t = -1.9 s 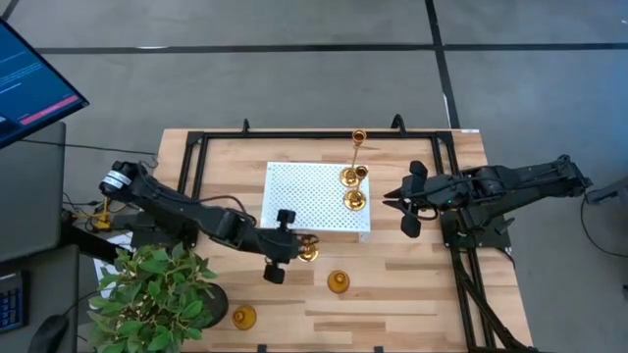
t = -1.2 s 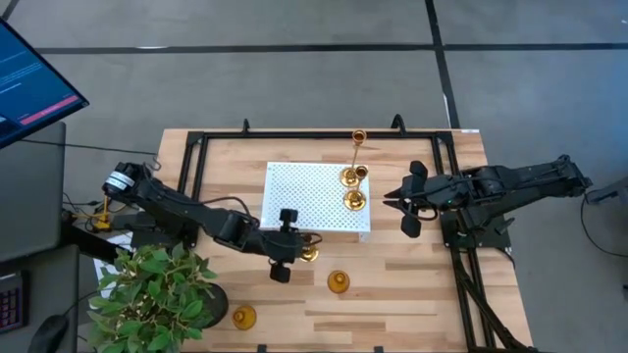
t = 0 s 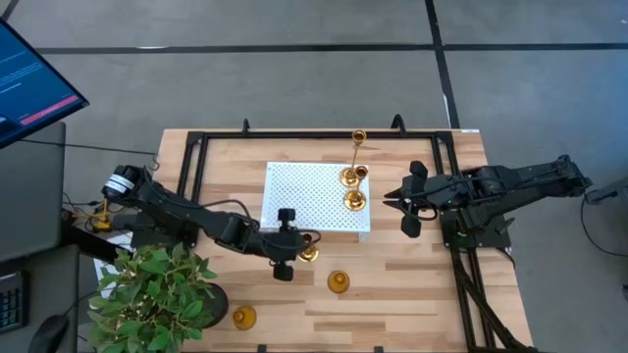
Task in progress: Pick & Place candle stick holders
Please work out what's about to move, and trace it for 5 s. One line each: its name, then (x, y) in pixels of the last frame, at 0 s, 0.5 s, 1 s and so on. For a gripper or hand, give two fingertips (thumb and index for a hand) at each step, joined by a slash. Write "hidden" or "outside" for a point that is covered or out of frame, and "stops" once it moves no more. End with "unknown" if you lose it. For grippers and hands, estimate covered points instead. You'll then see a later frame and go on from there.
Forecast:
short gold candlestick holder: (308, 249) (309, 260) (313, 261) (320, 256) (324, 237) (327, 215) (329, 193) (329, 187) stops
left gripper: (311, 244)/(311, 248) (311, 249)/(311, 253) (315, 247)/(314, 251) (321, 240)/(320, 244) (324, 222)/(324, 226) (328, 201)/(327, 205) (331, 181)/(331, 185) (331, 175)/(331, 179) stops
passerby's hand: outside outside outside outside outside outside outside outside (523, 139)/(513, 142) (587, 284)/(573, 287) outside

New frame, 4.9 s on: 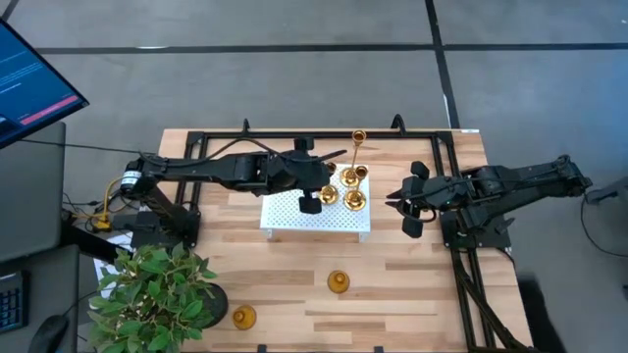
left gripper: (334, 174)/(334, 177) (332, 176)/(332, 182) (330, 178)/(330, 187) (326, 194)/(325, 205) (323, 196)/(323, 206) (323, 184)/(325, 195) (327, 177)/(329, 188) (330, 175)/(332, 185) (329, 194)/(330, 204) (327, 238)/(324, 248) (318, 276)/(313, 289)
right gripper: (386, 197)/(385, 203) (386, 197)/(385, 203) (386, 197)/(385, 203) (386, 197)/(386, 203) (386, 197)/(386, 203) (386, 197)/(386, 203) (386, 197)/(386, 203) (386, 197)/(386, 203) (385, 199)/(385, 205) (381, 211)/(381, 218) (370, 235)/(371, 243)

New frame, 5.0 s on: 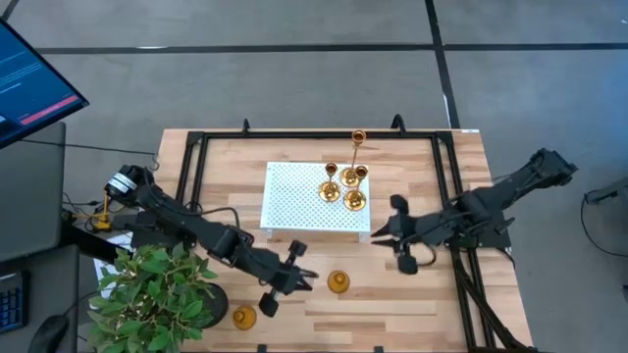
left gripper: (318, 276)/(313, 289) (307, 293)/(305, 302) (307, 293)/(305, 302) (307, 293)/(305, 302) (307, 293)/(305, 302) (307, 293)/(305, 302) (306, 292)/(304, 301) (305, 291)/(303, 300) (303, 291)/(301, 299) (302, 284)/(301, 292) (301, 274)/(301, 279)
right gripper: (370, 235)/(371, 243) (350, 279)/(351, 287) (338, 277)/(339, 291) (339, 275)/(340, 287) (340, 273)/(341, 284) (341, 272)/(342, 280) (340, 272)/(341, 280) (339, 272)/(341, 280) (340, 271)/(342, 280) (337, 271)/(338, 280) (330, 271)/(331, 280)

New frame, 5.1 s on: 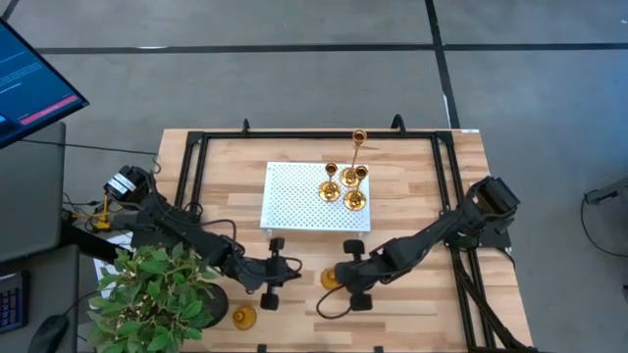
amber glass candle holder: (332, 278) (317, 277) (317, 277) (310, 275) (302, 271) stops
right gripper: (329, 272)/(330, 280) (320, 269)/(321, 276) (325, 272)/(326, 278) (312, 268)/(313, 275) (312, 267)/(312, 274) (324, 266)/(324, 272) (336, 266)/(336, 270) (350, 264)/(350, 267) (372, 257)/(372, 259) stops

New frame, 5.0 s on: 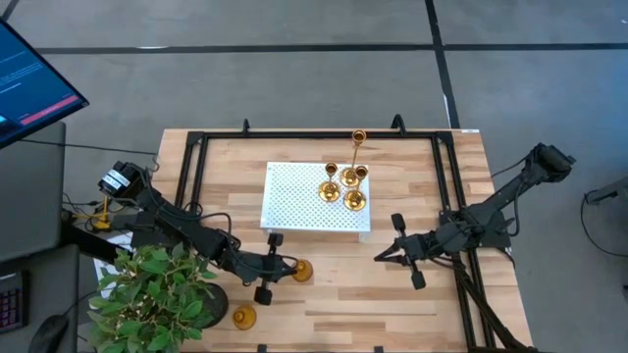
passerby's hand: outside outside outside outside outside (618, 247)/(592, 251) (604, 166)/(591, 173) (591, 85)/(590, 96) outside outside outside

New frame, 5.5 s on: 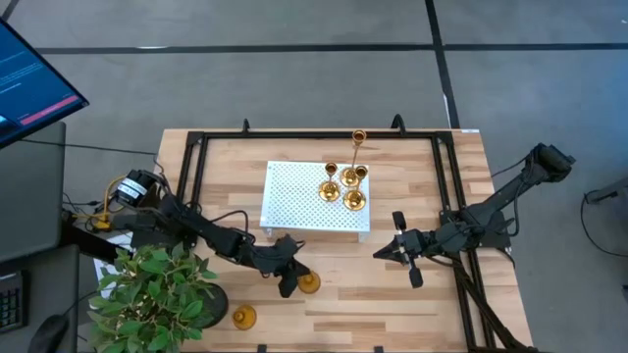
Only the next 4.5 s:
left gripper: (310, 270)/(308, 275) (304, 274)/(302, 279) (299, 279)/(297, 284) (294, 279)/(292, 284) (291, 273)/(290, 277) (292, 269)/(292, 275) (302, 267)/(300, 279) (310, 266)/(307, 284) (317, 267)/(314, 287) (324, 267)/(320, 289)

